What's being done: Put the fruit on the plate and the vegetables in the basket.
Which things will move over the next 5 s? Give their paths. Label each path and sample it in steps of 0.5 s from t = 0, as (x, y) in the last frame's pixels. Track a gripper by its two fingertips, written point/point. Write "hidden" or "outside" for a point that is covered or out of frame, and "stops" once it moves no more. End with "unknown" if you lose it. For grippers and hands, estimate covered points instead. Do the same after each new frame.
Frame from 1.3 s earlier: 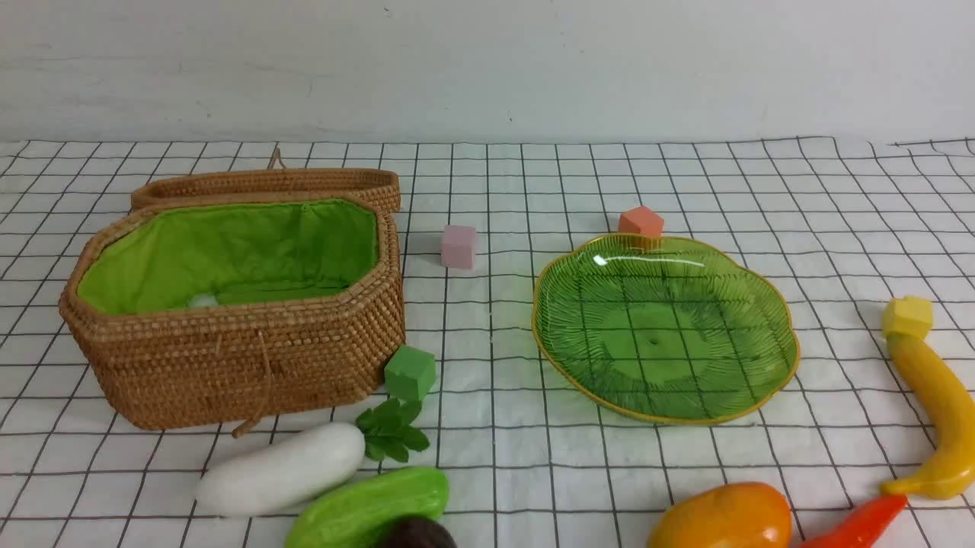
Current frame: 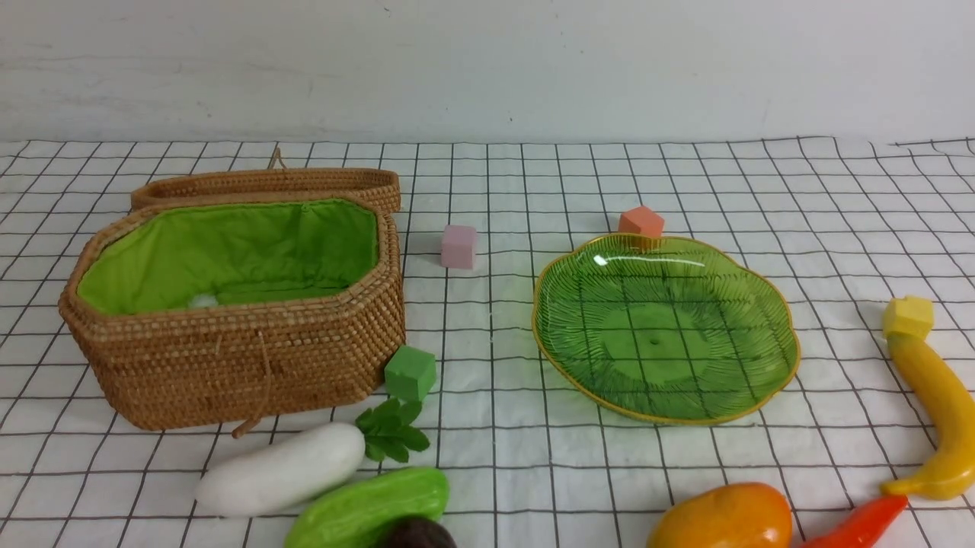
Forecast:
dark purple mangosteen: (416, 543) (416, 543) (416, 543) (416, 543) hidden hidden hidden hidden (622, 315) (641, 325) (636, 337)
robot's left gripper: outside outside outside outside/(17, 377) (285, 543)/outside outside outside (413, 487)/(497, 498) (592, 308)/(665, 313) (590, 314)/(661, 314) (564, 297)/(646, 305)

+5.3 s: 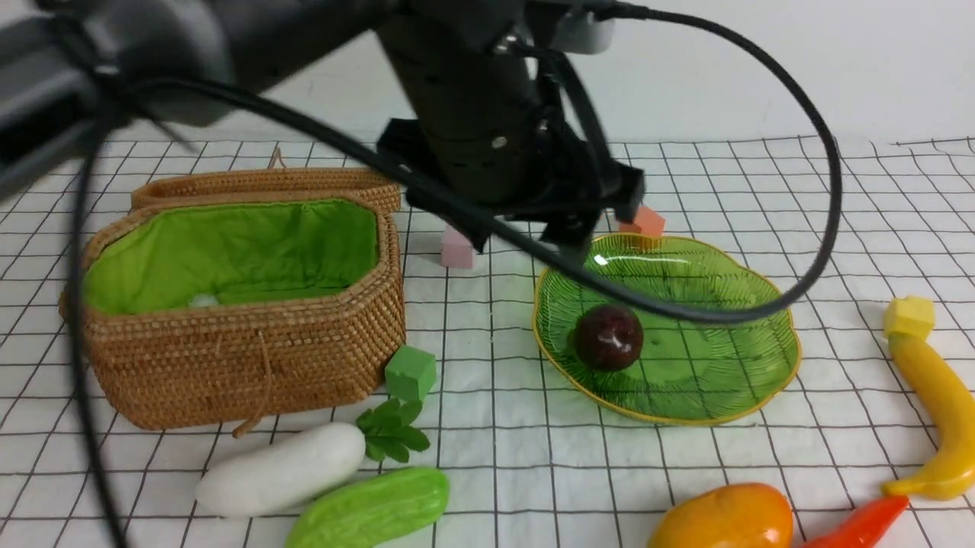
dark purple mangosteen: (608, 338) (621, 338) (631, 337) (632, 331) stops
green cucumber: (366, 513) (366, 513) (367, 513) (375, 516) (382, 519) (337, 422) (262, 257) (271, 253) hidden hidden hidden
white radish with leaves: (302, 463) (302, 463) (302, 463) (302, 463) (302, 463) (302, 463) (302, 463) (302, 463) (302, 463) (305, 451) (308, 435)
robot's left gripper: (481, 229)/(569, 253) (313, 456)/(374, 516) (352, 475)/(399, 539) (345, 461)/(388, 517) (378, 502)/outside (403, 459)/(437, 499) (256, 196)/(303, 226) (276, 229)/(306, 267) (218, 216)/(276, 276) (241, 438)/(288, 502) (276, 487)/(310, 533)

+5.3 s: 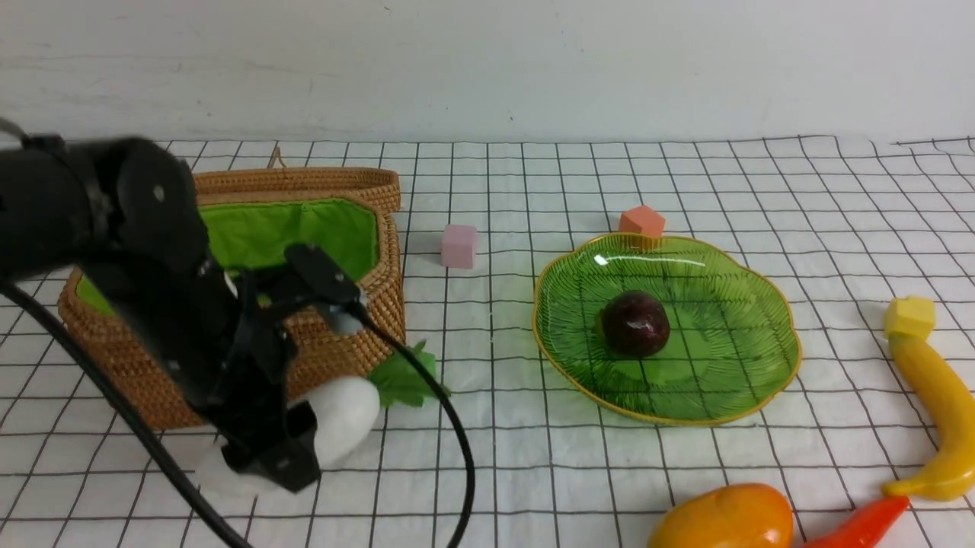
white radish with leaves: (311, 426) (305, 373) (300, 319) (297, 288) stops
robot's left gripper: (276, 429)/(303, 480) (250, 182)/(267, 246) (259, 227)/(289, 293) (69, 164)/(134, 212) outside outside outside outside outside stops

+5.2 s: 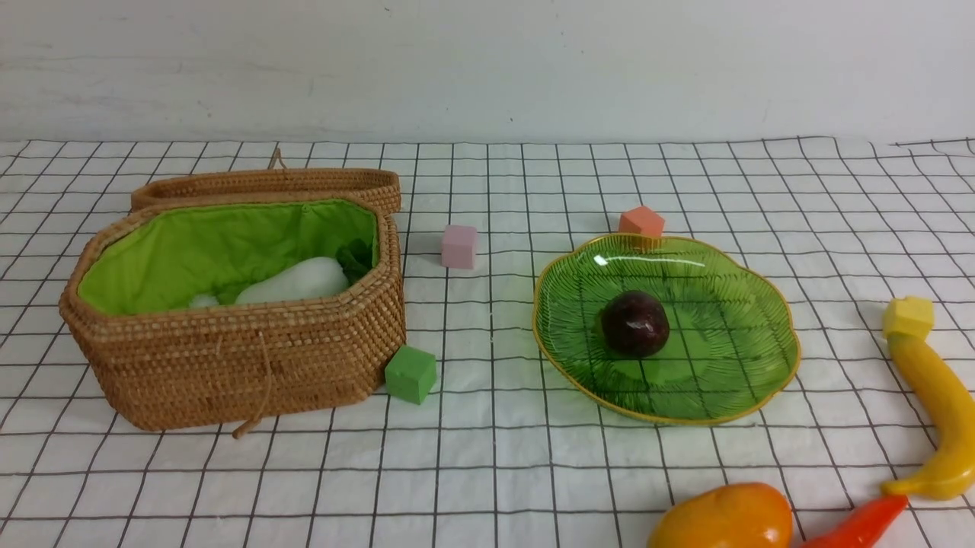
orange-red carrot: (841, 542) (841, 542) (841, 542) (841, 542) (855, 543) (870, 545) (853, 417) (432, 158) (224, 193) (244, 263) (247, 268)
robot's right gripper: outside outside outside (885, 443)/(950, 487) (837, 507)/outside (849, 531)/outside (850, 335)/(886, 351) (435, 56)/(461, 79) (260, 106)/(284, 130) (238, 113)/(306, 155) (277, 181)/(324, 144)

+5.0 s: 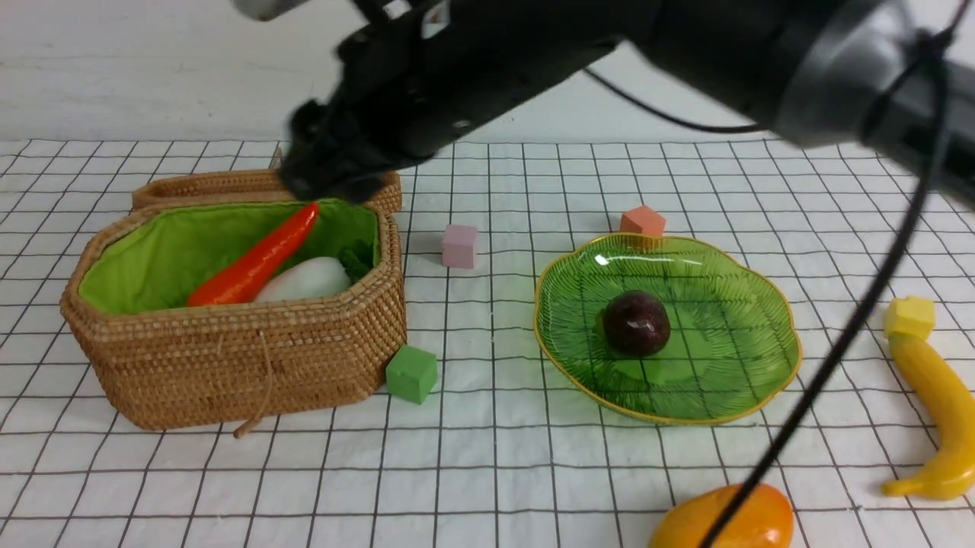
yellow banana: (943, 417) (943, 417) (945, 418) (896, 344) (781, 315) (715, 337) (707, 342) stops
orange mango: (721, 524) (721, 524) (721, 524) (721, 524) (721, 524) (721, 524) (721, 524) (714, 468) (703, 374) (692, 281) (689, 298)
yellow cube: (908, 318) (908, 318) (911, 317) (928, 318) (938, 318) (938, 318) hidden hidden hidden (938, 318) (938, 318)
robot's right gripper: (321, 178)/(368, 141) (854, 180)/(947, 157) (929, 367)/outside (916, 360)/(957, 371) (716, 274)/(746, 281) (714, 294)/(779, 305) (755, 393)/(782, 349) outside/(704, 465) outside/(714, 546) (636, 323)/(677, 284) (649, 306)/(708, 308)

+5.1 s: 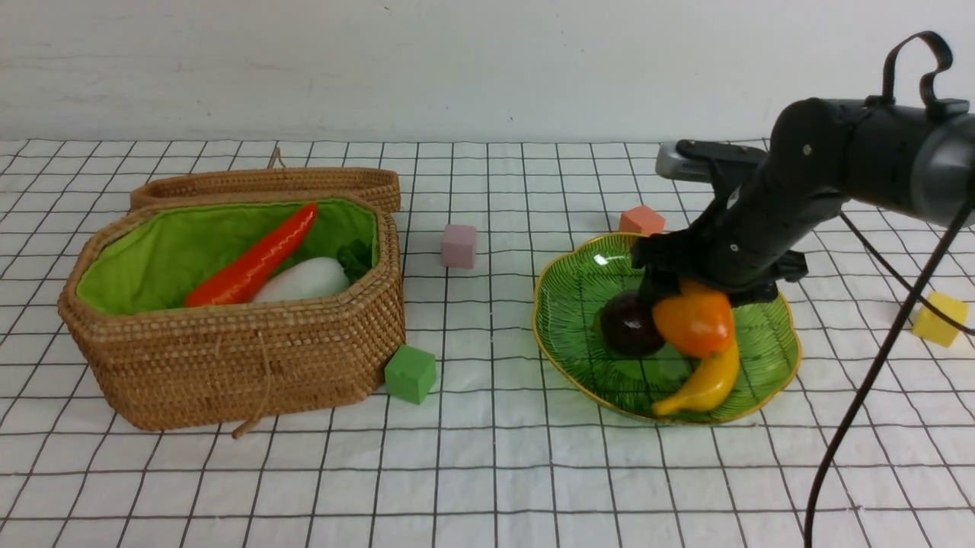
dark purple mangosteen: (631, 324) (628, 318) (623, 318) (605, 303) stops
orange mango: (689, 307) (682, 303) (693, 306) (638, 353) (634, 361) stops
robot's right gripper: (644, 302)/(703, 305) (637, 292)/(699, 298) (657, 227)/(723, 233) (806, 98)/(878, 95) outside outside outside outside stops

